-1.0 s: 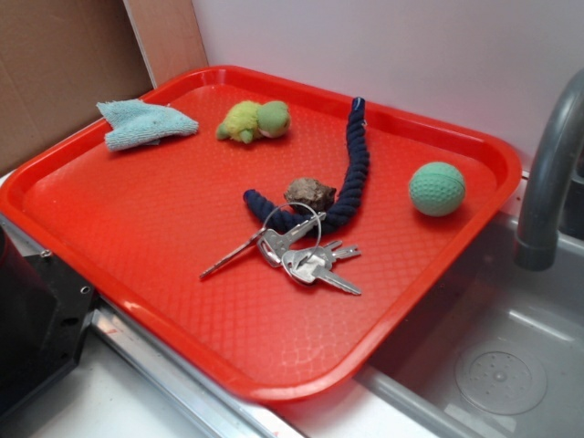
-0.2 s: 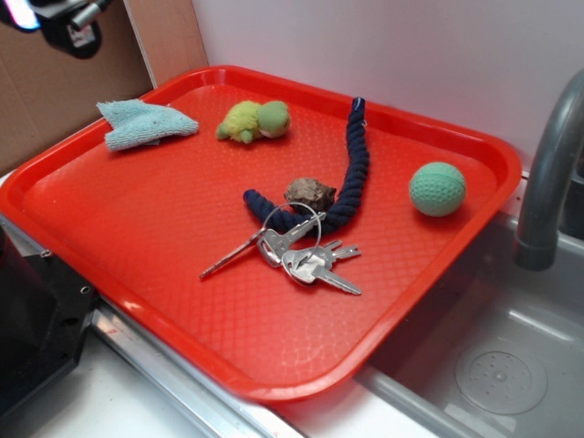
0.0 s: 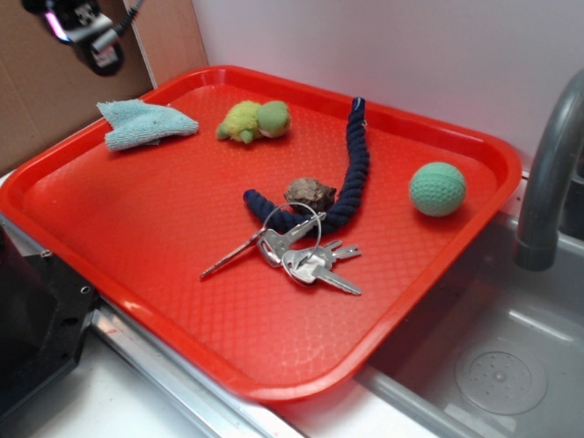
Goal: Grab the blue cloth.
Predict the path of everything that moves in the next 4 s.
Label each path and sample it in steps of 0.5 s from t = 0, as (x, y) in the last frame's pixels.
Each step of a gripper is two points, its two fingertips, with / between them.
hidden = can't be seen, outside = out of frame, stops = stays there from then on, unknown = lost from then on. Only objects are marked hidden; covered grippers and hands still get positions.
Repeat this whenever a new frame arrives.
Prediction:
light blue cloth: (146, 125) (146, 125) (146, 125) (146, 125) (143, 125) (134, 127) (125, 129) (110, 68) (100, 32)
robot's right gripper: (74, 44)/(106, 68) (142, 101)/(138, 137) (178, 105)/(171, 142) (194, 117)/(191, 151) (192, 124)/(191, 144) (189, 128)/(189, 138) (168, 120)/(169, 130) (120, 32)/(128, 41) outside

